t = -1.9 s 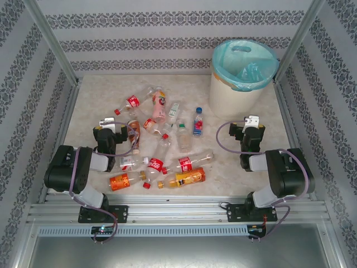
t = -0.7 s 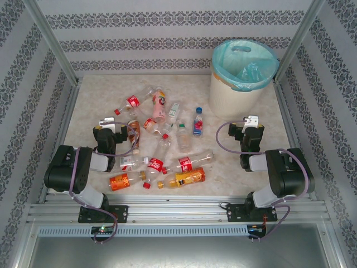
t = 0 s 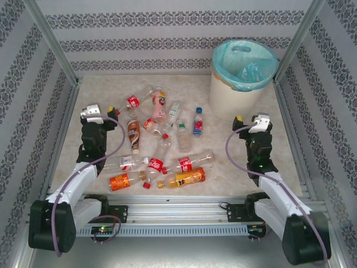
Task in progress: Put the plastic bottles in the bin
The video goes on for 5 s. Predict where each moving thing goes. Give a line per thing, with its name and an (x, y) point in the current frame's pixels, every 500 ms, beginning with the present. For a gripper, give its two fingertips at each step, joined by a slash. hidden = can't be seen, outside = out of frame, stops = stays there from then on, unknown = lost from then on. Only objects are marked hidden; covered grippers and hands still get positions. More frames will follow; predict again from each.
yellow-orange juice bottle: (183, 178) (183, 178) (183, 178) (184, 178) (184, 179) (185, 180) (187, 180) (196, 175) (201, 152) (200, 144) (197, 143)
robot's left gripper: (92, 111)/(110, 108) (156, 114)/(171, 123) (176, 169)/(183, 183) (173, 176)/(180, 189) (171, 176)/(179, 188) (172, 179)/(179, 191) (174, 181)/(180, 193) (182, 178)/(187, 189) (193, 151)/(200, 165) (190, 143)/(198, 157) (190, 143)/(197, 158)
robot's right gripper: (240, 116)/(260, 119) (216, 126)/(232, 124) (217, 131)/(233, 129) (217, 133)/(233, 131) (218, 134)/(233, 132) (218, 134)/(235, 133) (220, 134)/(237, 133) (222, 132)/(239, 129) (217, 135)/(229, 117) (207, 145)/(213, 124) (185, 154)/(189, 135)

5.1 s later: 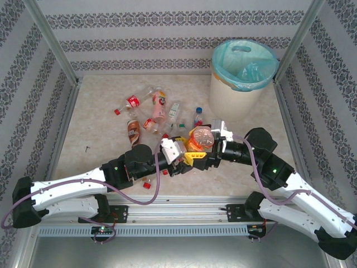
yellow-orange juice bottle: (196, 143) (197, 145) (202, 134) (219, 87) hidden hidden hidden hidden hidden hidden hidden
robot's left gripper: (190, 143)/(197, 158) (190, 143)/(198, 158) (185, 134)/(198, 153) (177, 100)/(199, 118) (186, 76)/(207, 90) (187, 93)/(206, 106) (184, 94)/(203, 106) (183, 96)/(202, 108) (176, 99)/(193, 112) (177, 120)/(191, 132) (176, 134)/(188, 145)
robot's right gripper: (185, 153)/(189, 135) (187, 152)/(190, 138) (189, 142)/(194, 129) (206, 88)/(217, 81) (233, 32)/(244, 32) (235, 47)/(246, 48) (231, 48)/(249, 49) (231, 46)/(248, 46) (217, 43)/(238, 39) (207, 100)/(225, 93) (215, 128)/(232, 123)

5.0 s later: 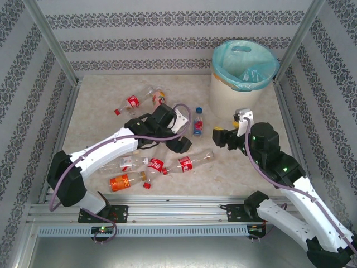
clear cola bottle with red label: (190, 162) (190, 162) (190, 162) (191, 164) (193, 164) (200, 147) (202, 128) (200, 119) (198, 121) (196, 123) (192, 122)
robot's left gripper: (176, 134)/(188, 145) (175, 154)/(185, 165) (176, 159)/(185, 170) (177, 166)/(184, 177) (179, 166)/(185, 176) (187, 155)/(192, 165) (192, 129)/(199, 139) (186, 123)/(195, 133) (193, 126)/(200, 137) (191, 124)/(198, 136) (190, 122)/(197, 135)
robot's right gripper: (215, 128)/(232, 123) (219, 139)/(236, 137) (218, 140)/(234, 139) (218, 140)/(235, 139) (221, 139)/(238, 139) (230, 123)/(249, 122) (229, 95)/(249, 92) (213, 109)/(232, 97) (204, 114)/(220, 94) (195, 112)/(207, 94) (190, 114)/(198, 100)

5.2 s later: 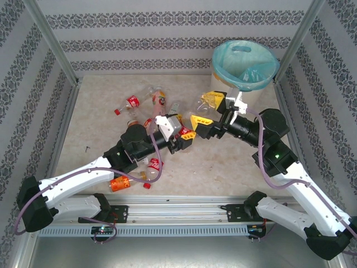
clear cola bottle with red label: (191, 122) (191, 121) (191, 120) (202, 91) (219, 58) (238, 42) (242, 56) (239, 64) (236, 70) hidden hidden
robot's left gripper: (188, 120)/(195, 132) (188, 120)/(195, 133) (187, 120)/(194, 133) (171, 108)/(188, 129) (161, 109)/(180, 128) (158, 113)/(178, 130) (160, 116)/(179, 132) (159, 116)/(178, 131) (161, 116)/(180, 131) (156, 113)/(175, 122) (152, 146)/(168, 153)
robot's right gripper: (191, 116)/(201, 98) (188, 120)/(194, 105) (191, 116)/(196, 106) (199, 97)/(206, 89) (214, 47)/(225, 43) (237, 36)/(247, 34) (234, 52)/(243, 51) (232, 59)/(249, 59) (234, 47)/(253, 47) (225, 42)/(246, 39) (207, 93)/(226, 86)

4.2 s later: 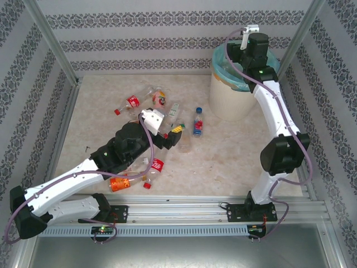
clear cola bottle with red label: (157, 161) (157, 161) (157, 161) (157, 160) (157, 155) (157, 151) (162, 142) (169, 132) (175, 122) (175, 123) (185, 110)
robot's left gripper: (160, 113)/(179, 127) (157, 128)/(174, 136) (151, 153)/(167, 159) (152, 161)/(166, 168) (154, 163)/(165, 168) (156, 152)/(167, 158) (162, 131)/(172, 141) (175, 120)/(182, 132) (178, 123)/(183, 137) (179, 125)/(184, 140) (173, 116)/(184, 137)
robot's right gripper: (232, 45)/(250, 44) (214, 58)/(236, 52) (211, 95)/(230, 89) (208, 94)/(226, 88) (208, 94)/(227, 88) (208, 94)/(227, 88) (194, 100)/(210, 89) (177, 121)/(184, 100) (171, 124)/(175, 107) (169, 126)/(171, 108) (173, 119)/(177, 105)

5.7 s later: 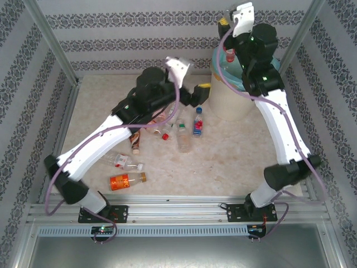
clear cola bottle with red label: (233, 32) (243, 48) hidden hidden hidden hidden hidden hidden hidden hidden hidden
robot's left gripper: (189, 71)/(208, 85) (210, 62)/(225, 69) (211, 67)/(224, 70) (211, 67)/(224, 70) (184, 83)/(199, 92) (143, 130)/(158, 141) (136, 159)/(141, 176) (123, 173)/(126, 190) (126, 173)/(129, 190) (130, 175)/(132, 188) (131, 178)/(133, 189)
robot's right gripper: (225, 19)/(239, 15) (237, 32)/(250, 30) (236, 37)/(256, 35) (237, 34)/(256, 33) (217, 30)/(239, 24) (177, 92)/(192, 81) (179, 110)/(193, 97) (180, 111)/(194, 98) (181, 113)/(194, 99) (181, 114)/(195, 99) (179, 116)/(192, 102)

